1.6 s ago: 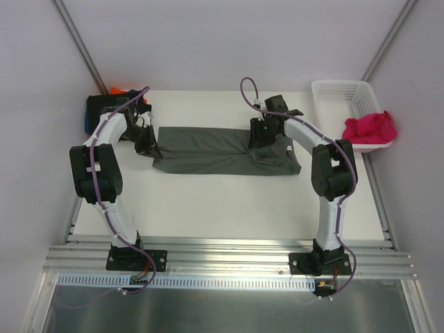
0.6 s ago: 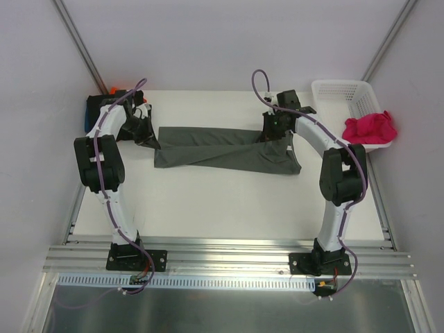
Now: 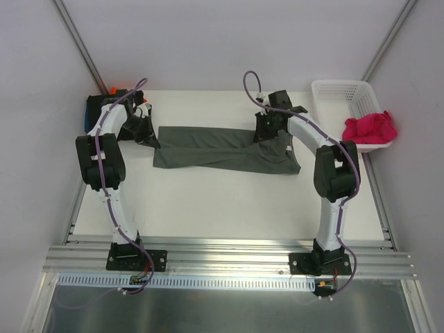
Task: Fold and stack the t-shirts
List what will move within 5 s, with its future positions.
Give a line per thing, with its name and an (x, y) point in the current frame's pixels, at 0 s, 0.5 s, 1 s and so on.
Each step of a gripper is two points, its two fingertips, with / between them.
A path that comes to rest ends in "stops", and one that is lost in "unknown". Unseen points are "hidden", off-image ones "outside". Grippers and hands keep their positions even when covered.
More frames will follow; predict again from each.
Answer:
robot's left gripper: (159, 147)/(159, 147) (159, 158)/(160, 158) (158, 159)/(159, 159) (155, 148)/(156, 147) (156, 146)/(157, 146) (153, 147)/(172, 141) (156, 149)/(173, 142) (166, 153)/(181, 146) (166, 154)/(182, 147) (169, 154)/(185, 148) (170, 155)/(186, 149)
robot's right gripper: (255, 141)/(255, 141) (258, 148)/(258, 148) (257, 162)/(257, 162) (258, 155)/(258, 155) (254, 146)/(254, 146) (252, 146)/(252, 146) (247, 144)/(256, 143) (261, 137)/(270, 136) (267, 151)/(272, 151) (275, 153)/(280, 153) (274, 154)/(278, 154)

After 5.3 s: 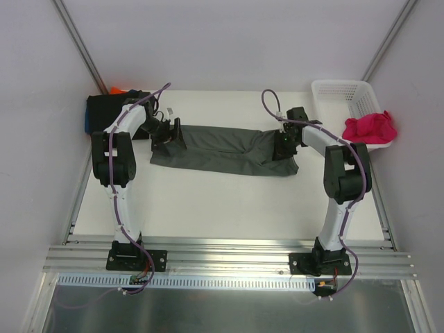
dark grey t-shirt: (225, 150) (225, 150) (226, 150) (231, 151) (232, 151) (231, 151) (227, 155) (222, 159) stops
robot's left gripper: (170, 155)/(186, 149) (170, 155)/(186, 149) (170, 155)/(186, 149) (170, 156)/(186, 150) (165, 143)/(183, 139) (172, 146)/(189, 143) (170, 163)/(187, 159) (186, 196)/(204, 196) (189, 163)/(209, 166) (169, 156)/(188, 155) (169, 159)/(186, 156)
robot's right gripper: (273, 159)/(276, 159) (277, 159)/(277, 159) (287, 158)/(287, 158) (294, 158)/(295, 158) (279, 137)/(294, 138) (261, 150)/(273, 152) (255, 137)/(266, 140) (241, 127)/(252, 130) (244, 126)/(257, 130) (245, 130)/(259, 133) (242, 135)/(255, 138)

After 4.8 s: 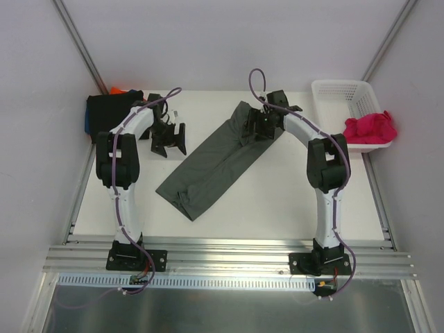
dark grey t-shirt: (221, 160) (220, 160) (224, 163) (233, 167) stops
robot's left gripper: (167, 156)/(185, 154) (173, 165)/(186, 162) (182, 189)/(183, 188) (200, 203)/(201, 203) (208, 210)/(209, 210) (196, 201)/(215, 204) (187, 195)/(204, 197) (189, 209)/(202, 209) (191, 211)/(204, 210) (195, 212)/(205, 210) (197, 214)/(205, 213)
robot's right gripper: (243, 137)/(256, 139) (241, 137)/(253, 140) (240, 131)/(253, 135) (240, 129)/(252, 132) (238, 126)/(250, 129) (242, 128)/(254, 131) (255, 171)/(268, 173) (253, 212)/(263, 215) (249, 223)/(257, 225) (246, 221)/(253, 222) (246, 220)/(251, 221)

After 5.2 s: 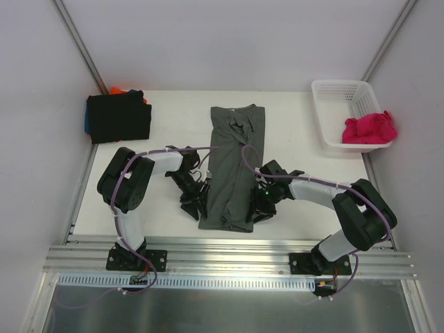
dark grey t-shirt: (234, 169) (234, 169) (235, 165) (237, 156) (238, 147) (238, 144) (238, 142) (238, 142) (238, 141) (237, 140) (236, 137)
robot's left gripper: (199, 219)/(207, 217) (206, 219)/(207, 219) (208, 214)/(209, 214) (211, 198)/(212, 198) (214, 175)/(215, 175) (212, 153)/(213, 153) (200, 152)/(219, 156) (194, 151)/(213, 155) (191, 157)/(211, 161) (189, 156)/(208, 159) (186, 158)/(206, 161)
robot's right gripper: (246, 221)/(252, 222) (247, 220)/(249, 220) (253, 213)/(253, 213) (258, 188)/(258, 188) (266, 164)/(266, 164) (261, 147)/(261, 147) (255, 148)/(269, 152) (245, 147)/(257, 151) (229, 157)/(241, 159) (226, 157)/(239, 159) (229, 123)/(242, 125)

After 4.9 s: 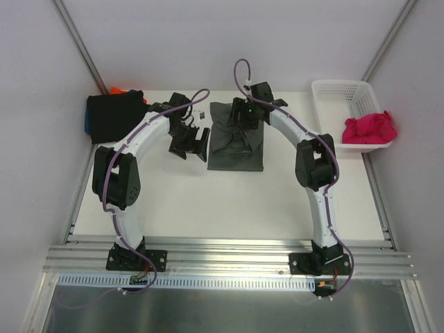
robot's left gripper: (186, 158)/(206, 161) (186, 160)/(205, 163) (195, 153)/(206, 154) (203, 150)/(215, 151) (211, 150)/(222, 151) (215, 153)/(218, 154) (214, 153)/(218, 153) (213, 148)/(218, 149) (212, 148)/(217, 149) (228, 145)/(231, 145) (223, 150)/(229, 151)
robot's right gripper: (228, 125)/(241, 128) (236, 128)/(249, 131) (245, 148)/(255, 151) (246, 150)/(256, 153) (248, 152)/(256, 154) (251, 152)/(252, 152) (251, 147)/(251, 147) (251, 133)/(251, 133) (244, 122)/(254, 126) (248, 123)/(258, 128) (248, 132)/(258, 137)

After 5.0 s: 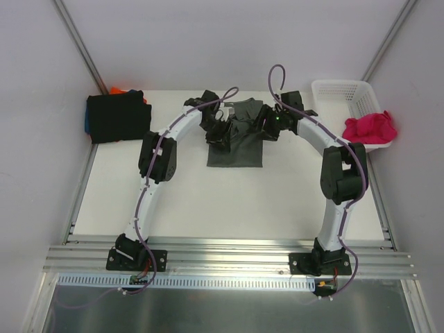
robot's left gripper: (222, 150)/(229, 151) (213, 144)/(225, 145) (207, 138)/(219, 138) (205, 142)/(216, 142) (208, 142)/(219, 142) (212, 140)/(223, 141) (211, 140)/(223, 140) (212, 145)/(223, 145) (216, 146)/(219, 146) (214, 144)/(214, 144) (205, 121)/(219, 123)
robot's right gripper: (248, 132)/(257, 137) (238, 141)/(248, 146) (226, 153)/(236, 156) (226, 156)/(235, 159) (226, 157)/(236, 161) (226, 158)/(236, 161) (227, 158)/(237, 161) (227, 158)/(237, 161) (227, 158)/(237, 162) (227, 159)/(237, 162) (230, 162)/(240, 165)

